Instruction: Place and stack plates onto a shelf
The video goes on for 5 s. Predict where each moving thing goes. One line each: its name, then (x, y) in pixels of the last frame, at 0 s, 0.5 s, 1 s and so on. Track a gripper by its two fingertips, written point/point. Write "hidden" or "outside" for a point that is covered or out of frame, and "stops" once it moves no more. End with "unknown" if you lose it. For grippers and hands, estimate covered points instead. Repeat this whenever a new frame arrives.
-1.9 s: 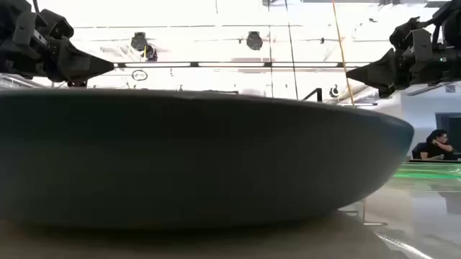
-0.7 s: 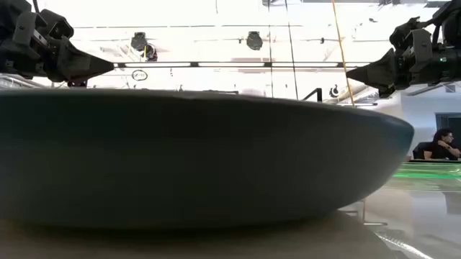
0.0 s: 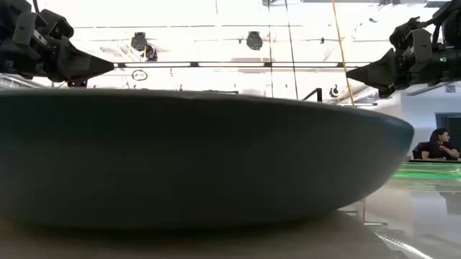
robot's right gripper: (349, 82)/(349, 82) (349, 82)/(349, 82) (349, 82)/(349, 82) (349, 82)/(349, 82) (349, 82)/(349, 82) (349, 82)/(349, 82) (349, 82)/(349, 82) (348, 62)/(348, 62) (343, 46)/(343, 46) (328, 62)/(328, 62) (337, 49)/(338, 49)

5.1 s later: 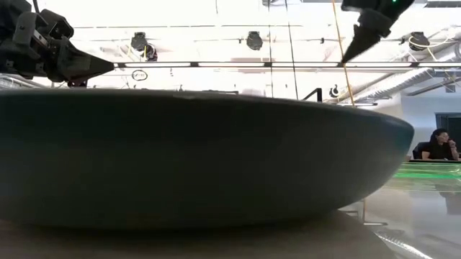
peach plate: hidden hidden hidden hidden hidden hidden (323, 58) (275, 60) hidden hidden hidden
robot's right gripper: (345, 60)/(345, 60) (350, 103)/(351, 102) (349, 128)/(352, 125) (354, 148)/(356, 143) (364, 159)/(366, 156) (355, 132)/(355, 132) (330, 60)/(330, 60) (277, 43)/(277, 43) (269, 115)/(269, 115) (273, 126)/(273, 126) (275, 128)/(275, 126)

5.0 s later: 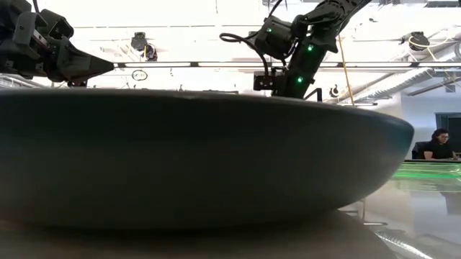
robot's left gripper: (113, 67)/(113, 67) (113, 68)/(113, 67) (113, 68)/(113, 67) (113, 68)/(113, 67) (114, 59)/(114, 58) (114, 37)/(113, 37) (131, 42)/(131, 41) (118, 101)/(118, 101) (107, 123)/(107, 123) (108, 138)/(109, 138) (102, 144)/(105, 145)
robot's right gripper: (275, 128)/(275, 126) (273, 126)/(273, 122) (281, 39)/(281, 40) (306, 16)/(304, 20) (306, 8)/(306, 10) (306, 10)/(306, 12) (306, 8)/(306, 11) (301, 22)/(300, 24) (295, 37)/(295, 39) stops

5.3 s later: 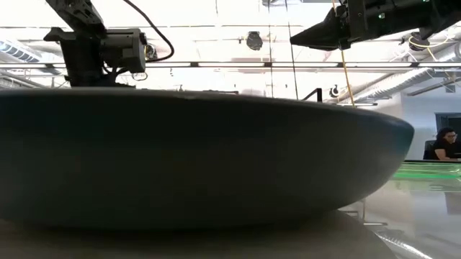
pink plate: hidden hidden hidden hidden hidden hidden (164, 47) (239, 58) hidden hidden hidden
robot's left gripper: (102, 144)/(107, 147) (94, 162)/(98, 165) (106, 155)/(110, 157) (96, 151)/(101, 155) (88, 163)/(89, 164) (100, 98)/(100, 99) (186, 28)/(186, 28) (253, 53)/(253, 53) (265, 112)/(266, 113) (265, 115)/(268, 117) (254, 62)/(261, 62)
robot's right gripper: (294, 39)/(294, 41) (294, 39)/(294, 41) (294, 39)/(294, 40) (294, 39)/(294, 41) (294, 40)/(294, 42) (294, 40)/(294, 42) (313, 17)/(314, 18) (338, 2)/(339, 4) (337, 2)/(338, 5) (337, 2)/(338, 5) (333, 7)/(334, 9)

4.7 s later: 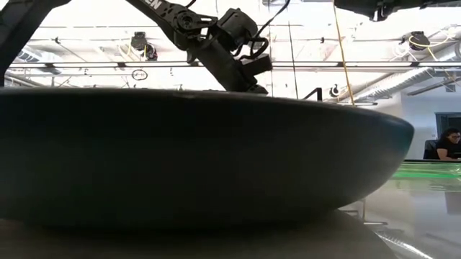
robot's left gripper: (263, 112)/(268, 116) (242, 24)/(249, 19) (219, 24)/(225, 12) (200, 69)/(205, 60) (198, 73)/(205, 64) (198, 74)/(205, 65) (198, 74)/(205, 65) (195, 74)/(203, 66) (197, 58)/(205, 47) stops
robot's right gripper: (336, 3)/(337, 5) (326, 14)/(326, 16) (301, 31)/(297, 33) (287, 108)/(278, 104) (288, 140)/(274, 132) (284, 159)/(272, 148) (276, 151)/(276, 151) (272, 107)/(272, 107) (262, 78)/(262, 78) (264, 116)/(264, 116) (266, 118)/(266, 117)

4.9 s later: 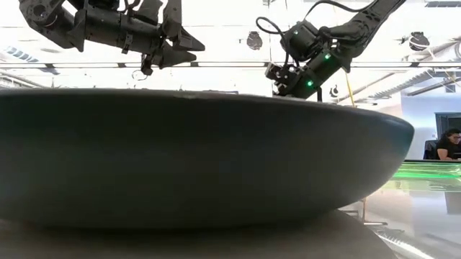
dark green plate: (184, 158) (184, 158) (184, 158) (184, 158) (184, 158) (180, 161) (212, 125) (254, 81) (265, 60) (264, 92) (264, 115)
robot's left gripper: (197, 57)/(205, 47) (197, 60)/(205, 51) (197, 66)/(205, 56) (201, 72)/(205, 55) (175, 111)/(176, 91) (158, 173)/(159, 161) (165, 158)/(165, 157) (217, 95)/(217, 95) (235, 63)/(235, 63) (231, 101)/(231, 101) (235, 115)/(236, 114)
robot's right gripper: (266, 118)/(266, 118) (266, 118)/(266, 116) (263, 88)/(262, 85) (286, 21)/(285, 23) (301, 29)/(298, 32) (300, 26)/(297, 29) (299, 27)/(296, 30) outside outside stops

